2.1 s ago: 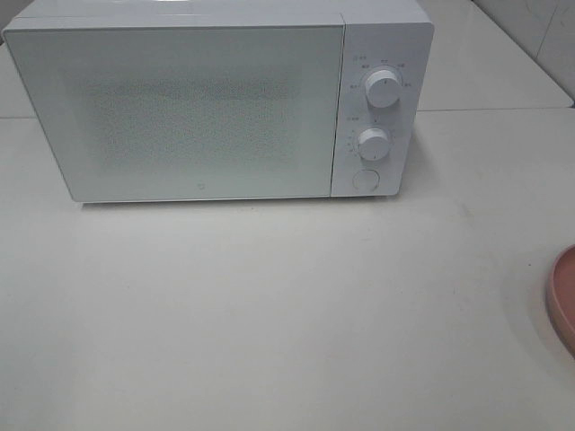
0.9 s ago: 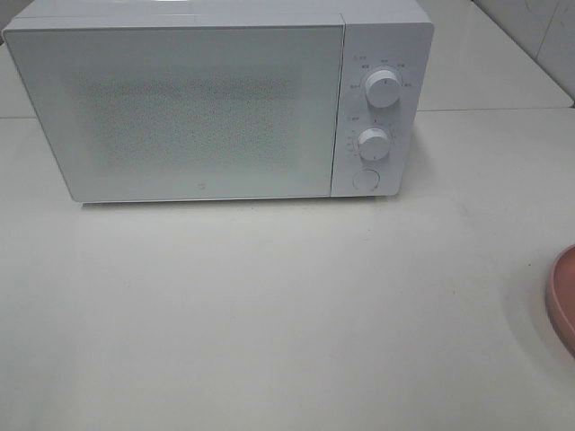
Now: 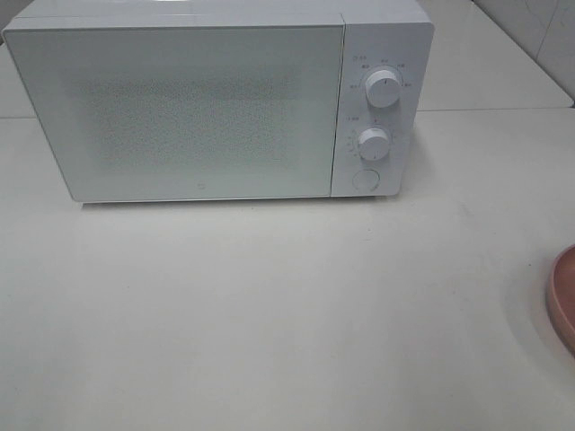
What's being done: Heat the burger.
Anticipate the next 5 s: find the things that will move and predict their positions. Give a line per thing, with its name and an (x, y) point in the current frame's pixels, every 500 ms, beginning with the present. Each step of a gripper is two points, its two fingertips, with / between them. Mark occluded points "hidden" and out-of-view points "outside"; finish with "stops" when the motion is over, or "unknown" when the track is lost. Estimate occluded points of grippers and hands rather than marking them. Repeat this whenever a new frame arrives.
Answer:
black robot gripper: outside (562, 78)/(568, 76) (511, 85)/(518, 83) (447, 110)/(454, 108) (388, 158)/(395, 156) (383, 181)/(388, 182) (398, 184)/(400, 189) (395, 186)/(396, 192) (387, 185)/(388, 191) (377, 182)/(378, 188) (365, 179)/(366, 185)

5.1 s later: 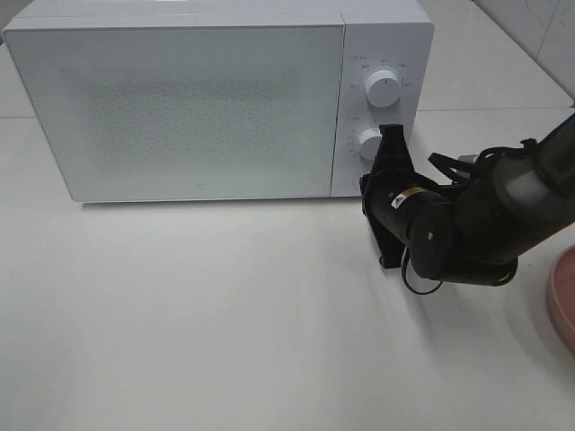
white microwave door: (187, 114) (187, 114) (187, 114) (187, 114) (178, 132) (146, 172) (115, 197) (106, 205) stops
black robot gripper: (363, 179)/(364, 184) (368, 174)/(369, 180) (365, 174)/(366, 180) (362, 174)/(363, 180) (360, 174)/(360, 179) (358, 175)/(359, 180) (358, 178)/(359, 183) (356, 186)/(358, 192) (358, 226)/(361, 232) (371, 253)/(375, 258) (428, 286)/(436, 288)

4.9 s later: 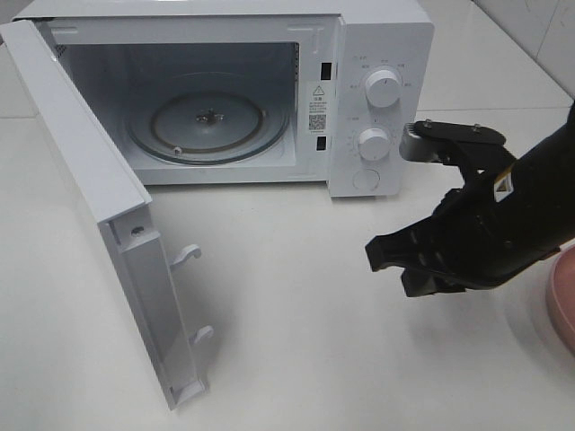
black robot gripper: (407, 289)/(414, 292) (501, 274)/(514, 276) (541, 274)/(572, 273) (543, 297)/(573, 291) (520, 319)/(573, 300) (510, 330)/(573, 305) (530, 328)/(573, 308) (566, 324)/(573, 314) (573, 317)/(573, 310) (573, 308)/(573, 301) (573, 305)/(573, 298)

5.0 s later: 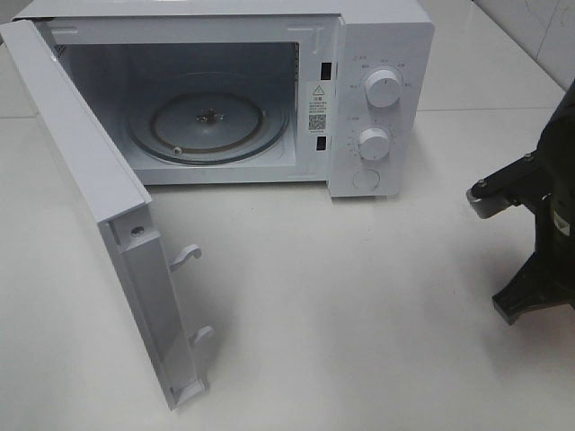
pink plate: hidden (571, 271) (562, 269) (542, 259) (489, 239) (416, 232) (340, 236) (338, 243) (313, 213) (287, 205) (258, 182)
burger: hidden hidden (570, 224) (547, 220) (480, 201) (395, 193) (310, 200) (305, 213) (289, 180) (263, 172) (238, 152)
black robot gripper: (573, 305)/(573, 298) (573, 304)/(573, 292) (573, 289)/(573, 273) (570, 260)/(573, 240) (527, 226)/(530, 205) (460, 218)/(460, 197) (391, 224)/(387, 204) (389, 225)/(385, 206) (379, 182)/(375, 162) (349, 170)/(344, 150) (312, 147)/(307, 129)

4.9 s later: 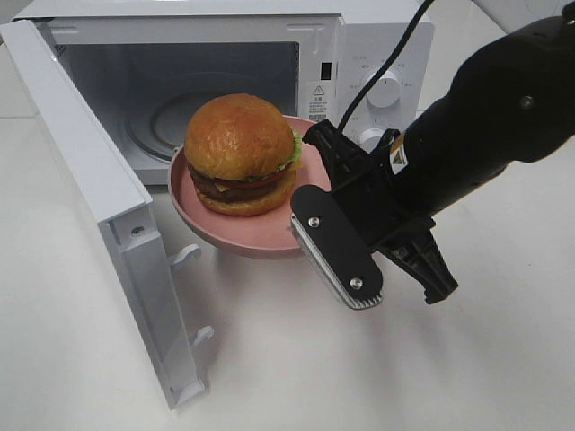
pink plate: (262, 185) (240, 172) (220, 157) (207, 147) (205, 132) (217, 126) (220, 124) stops
burger: (242, 154) (223, 142) (205, 129) (194, 116) (191, 99) (198, 95) (202, 94) (205, 93) stops
black robot gripper: (317, 150)/(313, 131) (289, 137)/(285, 120) (264, 125)/(260, 108) (250, 115)/(246, 99) (238, 105)/(236, 89) (240, 105)/(239, 91) (236, 110)/(239, 94) (230, 114)/(237, 96) (225, 119)/(235, 99) (222, 162)/(246, 129) (240, 184)/(272, 173)

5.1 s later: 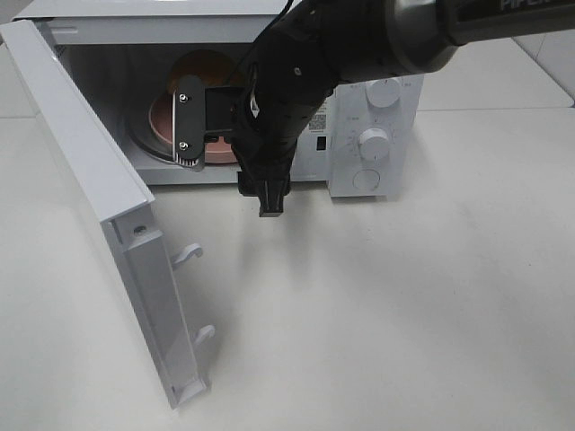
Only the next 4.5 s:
black robot gripper: (244, 188)/(279, 182) (290, 219)/(320, 217) (336, 251)/(362, 253) (388, 258)/(406, 265) (483, 199)/(526, 233) (534, 162)/(568, 199) outside outside outside outside

